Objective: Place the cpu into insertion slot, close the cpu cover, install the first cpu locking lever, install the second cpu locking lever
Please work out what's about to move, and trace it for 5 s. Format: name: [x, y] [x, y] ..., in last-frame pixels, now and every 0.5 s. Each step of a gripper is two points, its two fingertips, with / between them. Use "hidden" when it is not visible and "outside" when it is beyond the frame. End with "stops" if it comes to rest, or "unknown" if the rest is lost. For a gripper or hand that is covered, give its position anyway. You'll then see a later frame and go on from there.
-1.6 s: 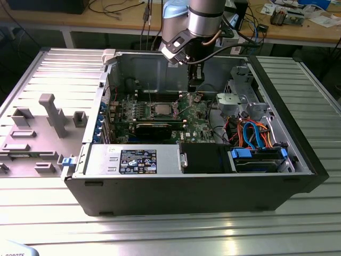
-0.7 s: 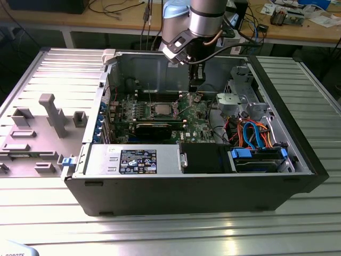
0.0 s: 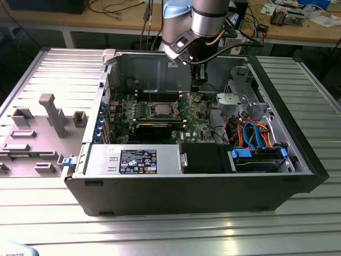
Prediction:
gripper: [194, 91]/[194, 91] [194, 91]/[194, 91] [194, 91]/[194, 91] [194, 91]/[194, 91] [194, 91]/[194, 91] [196, 92]/[196, 92] [197, 94]/[197, 94] [197, 96]/[197, 95] [197, 98]/[197, 98] stops

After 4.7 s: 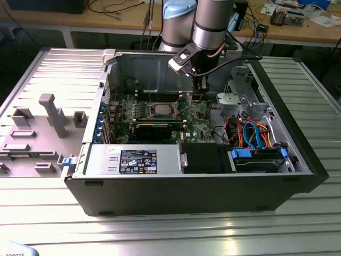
gripper: [196, 99]/[196, 99] [195, 99]/[195, 99] [195, 99]/[195, 99] [194, 99]/[194, 99] [194, 99]/[194, 99] [194, 99]/[194, 99] [193, 99]/[193, 99] [193, 99]/[193, 99] [192, 99]/[191, 99] stops

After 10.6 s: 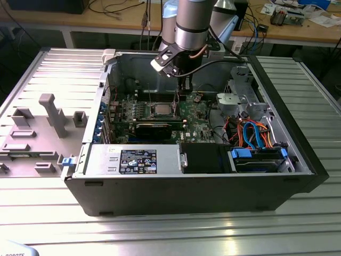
metal CPU socket cover: [176, 101] [176, 101] [174, 101] [174, 101] [172, 102] [167, 105] [164, 108] stops
gripper: [182, 99]/[182, 99] [181, 99]/[181, 99] [180, 99]/[179, 99] [178, 99]/[178, 99] [177, 99]/[177, 99] [176, 99]/[176, 99] [175, 99]/[175, 99] [170, 100]/[170, 100] [168, 100]/[168, 100] stops

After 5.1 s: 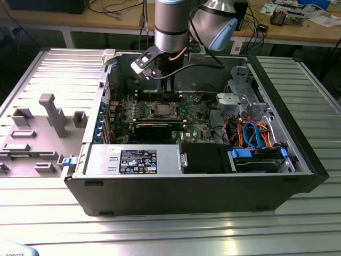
gripper: [166, 101]/[166, 101] [165, 102]/[165, 102] [163, 102]/[163, 102] [160, 103]/[160, 103] [156, 108]/[156, 107] [155, 109]/[155, 109] [157, 109]/[157, 109] [164, 110]/[164, 110] stops

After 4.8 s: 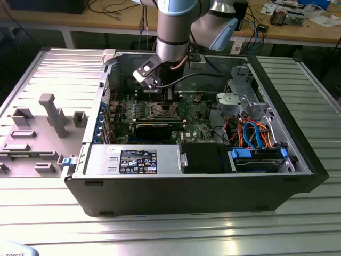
gripper: [166, 109]/[166, 109] [166, 109]/[166, 108] [166, 109]/[166, 109] [166, 109]/[166, 109] [166, 109]/[166, 109] [166, 109]/[166, 109] [166, 108]/[166, 108] [167, 105]/[167, 105] [167, 100]/[167, 100] [167, 96]/[167, 96] [168, 93]/[167, 93]

